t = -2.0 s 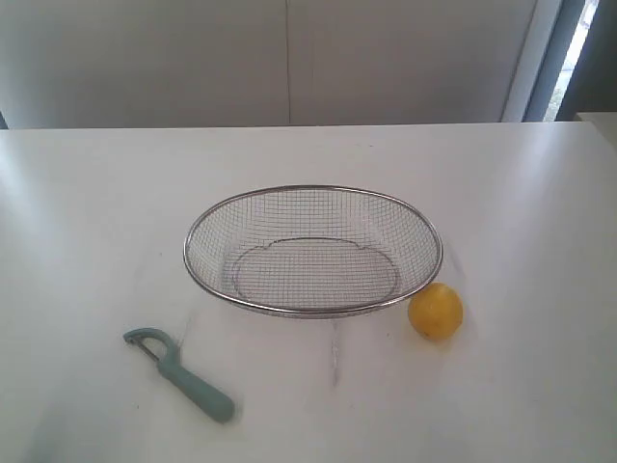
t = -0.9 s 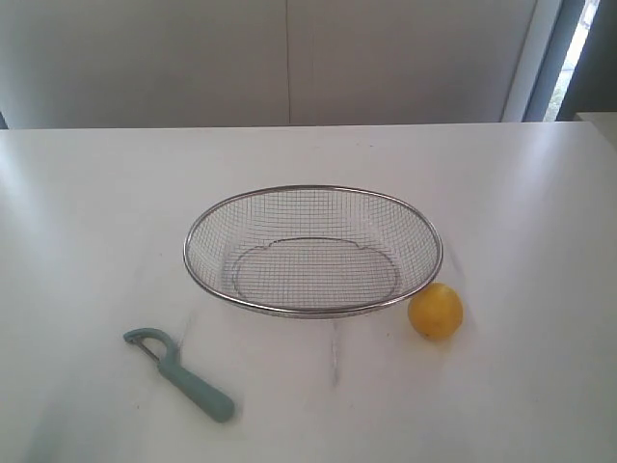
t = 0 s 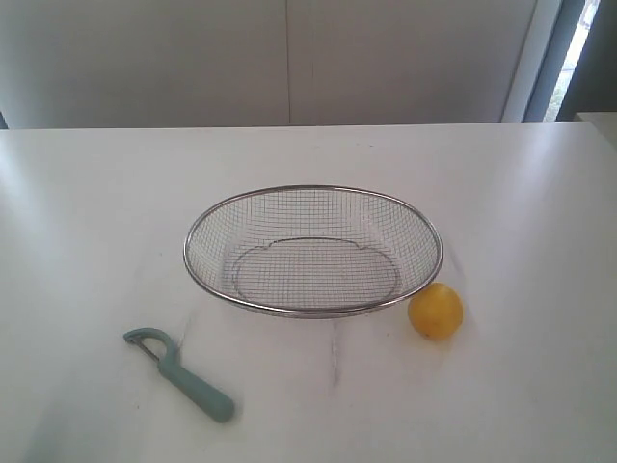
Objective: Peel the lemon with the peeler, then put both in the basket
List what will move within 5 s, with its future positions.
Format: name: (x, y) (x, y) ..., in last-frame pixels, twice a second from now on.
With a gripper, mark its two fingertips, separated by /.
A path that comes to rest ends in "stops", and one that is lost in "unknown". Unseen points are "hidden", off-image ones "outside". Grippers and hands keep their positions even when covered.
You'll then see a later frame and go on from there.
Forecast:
robot's right gripper: outside outside outside outside (380, 272)/(381, 272) (152, 278)/(152, 278) (84, 355)/(84, 355) (71, 313)/(72, 312) (82, 317)/(83, 316) (127, 384)/(153, 343) (161, 391)/(195, 342)

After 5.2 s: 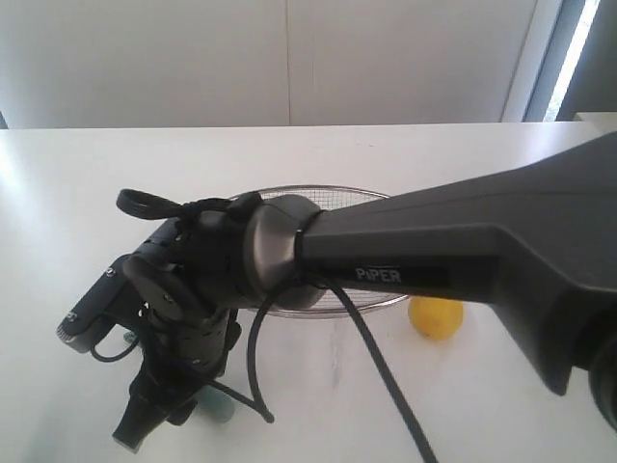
teal peeler: (180, 375) (180, 375) (180, 375) (180, 375) (165, 353) (109, 207) hidden hidden hidden (501, 68) (583, 189)
robot's right gripper: (166, 406)/(199, 358) (175, 419)/(207, 371) (179, 416)/(205, 376) (177, 417)/(204, 378) (184, 406)/(201, 382) (105, 251)/(131, 227) (90, 88)/(128, 65) outside outside (478, 150)/(514, 127) (595, 261)/outside

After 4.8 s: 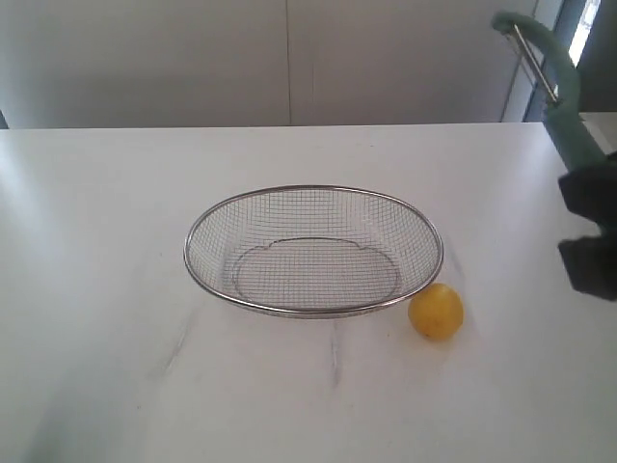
teal peeler: (576, 145) (595, 256) (587, 271) (584, 278) (585, 277) (585, 277) (585, 276) (584, 275) (583, 275) hidden hidden
robot's left gripper: outside outside outside outside outside outside outside outside (107, 232)/(110, 231) (320, 290)/(324, 291) (533, 306)/(538, 310)
robot's right gripper: (566, 197)/(605, 179) (587, 306)/outside (577, 330)/(611, 315) (577, 330)/(611, 315) (577, 329)/(611, 315) (577, 329)/(611, 315) (577, 329)/(611, 315) (575, 328)/(610, 314) (574, 327)/(609, 314) outside outside

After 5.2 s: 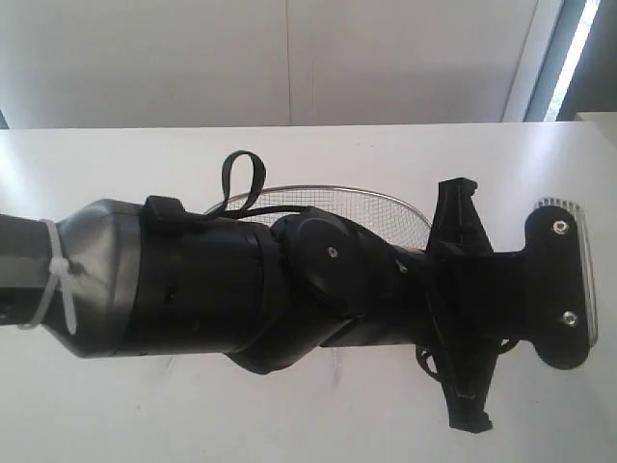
robot's left gripper: (532, 302)/(533, 307) (512, 294)/(511, 364) (507, 271)/(492, 359) (518, 240)/(549, 331) (499, 215)/(547, 269) (427, 246)/(431, 250) (593, 353)/(597, 358) (421, 372)/(423, 376) (448, 319)/(447, 323) (495, 265)/(460, 344) (491, 269)/(452, 343)

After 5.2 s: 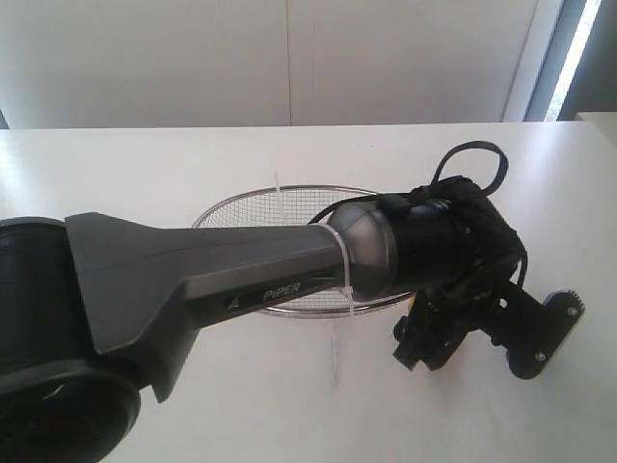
teal peeler: hidden hidden hidden hidden hidden hidden hidden (489, 201) (367, 236) (335, 291) (310, 336)
yellow lemon: (435, 311) hidden hidden hidden hidden (241, 295) (184, 363) (214, 327) (217, 324) (221, 320) (225, 315)
robot's left gripper: (479, 279)/(438, 349) (463, 281)/(425, 347) (466, 289)/(435, 344) (463, 294)/(452, 367) (437, 253)/(443, 337) (227, 292)/(223, 369) (196, 333)/(201, 413) (219, 299)/(234, 372) (220, 299)/(235, 371) (224, 299)/(241, 371) (226, 291)/(245, 361)
robot's right gripper: outside outside outside outside outside outside (611, 230)/outside (478, 231)/(508, 211) (367, 248)/(391, 233) (312, 285)/(335, 273) (293, 361)/(318, 359)

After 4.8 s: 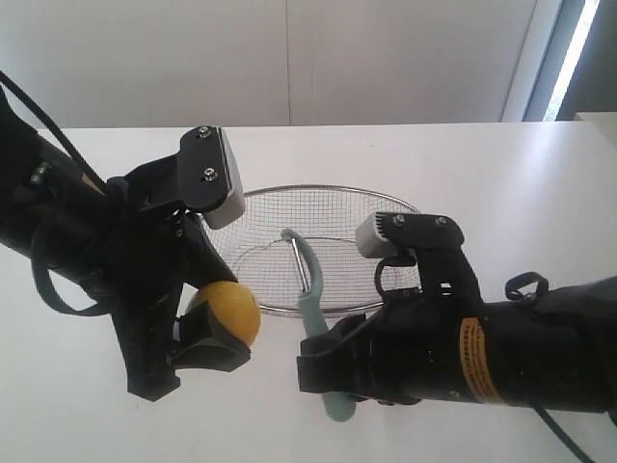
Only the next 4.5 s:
teal peeler: (315, 324) (280, 366) (255, 388) (254, 386) (257, 380) (318, 332) (361, 291) (258, 391) (247, 387) (273, 363)
robot's right gripper: (304, 350)/(329, 345) (263, 422)/(287, 419) (236, 430)/(260, 430) (236, 428)/(261, 427) (240, 417)/(264, 416) (292, 362)/(316, 362) (359, 309)/(382, 311) (233, 418)/(255, 425) (227, 416)/(249, 422) (252, 386)/(275, 391)

